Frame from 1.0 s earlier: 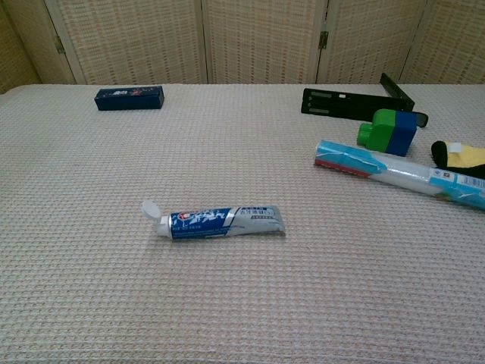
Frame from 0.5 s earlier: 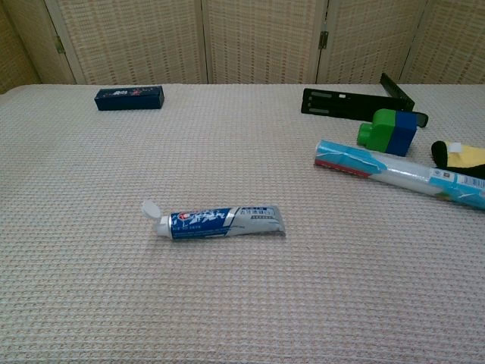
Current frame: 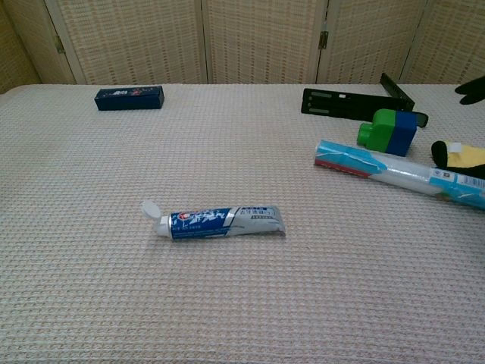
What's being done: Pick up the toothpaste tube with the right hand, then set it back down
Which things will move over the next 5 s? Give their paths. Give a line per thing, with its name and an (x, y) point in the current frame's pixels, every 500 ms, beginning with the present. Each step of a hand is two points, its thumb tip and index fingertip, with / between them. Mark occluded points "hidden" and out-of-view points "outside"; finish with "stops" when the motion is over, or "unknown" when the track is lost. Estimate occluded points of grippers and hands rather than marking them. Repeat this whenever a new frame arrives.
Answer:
blue and white toothpaste tube: (219, 222) (219, 222) (219, 222) (219, 222) (218, 225) (220, 197) (243, 154) (250, 151) (246, 156) (248, 136) (267, 129)
left robot hand: outside outside outside outside outside outside (50, 166)/(113, 103) (99, 194)/(188, 149) (96, 194)/(180, 154) (90, 194)/(165, 155) (107, 140)/(154, 96)
right robot hand: (483, 155)/(456, 91) (345, 211)/(293, 150) (255, 226)/(221, 190) (231, 235)/(203, 205) (227, 235)/(208, 212) (227, 207)/(210, 183) (253, 161)/(231, 142) (259, 157)/(237, 140) (256, 164)/(233, 145) (256, 144)/(234, 122) (277, 139)/(260, 112)

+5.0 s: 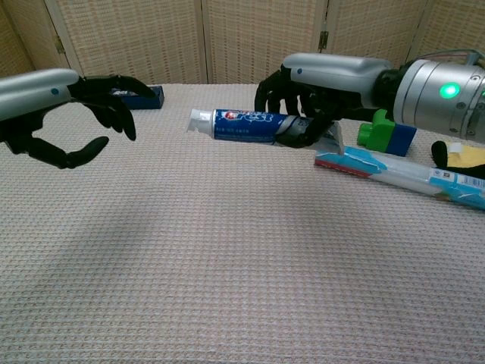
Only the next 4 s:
blue and white toothpaste tube: (267, 129) (235, 153) (189, 160) (168, 157) (170, 158) (199, 167) (247, 196) (249, 207) (250, 209)
left robot hand: (107, 140)/(154, 96) (82, 23)/(139, 25) (108, 0)/(156, 5) (142, 7)/(182, 10) (156, 9)/(191, 13) (141, 33)/(168, 23) (86, 69)/(103, 37) (53, 79)/(66, 39) outside
right robot hand: (277, 139)/(260, 112) (244, 167)/(233, 134) (197, 176)/(192, 142) (174, 173)/(172, 138) (173, 175)/(170, 138) (201, 180)/(195, 146) (264, 188)/(243, 154) (287, 171)/(255, 128) outside

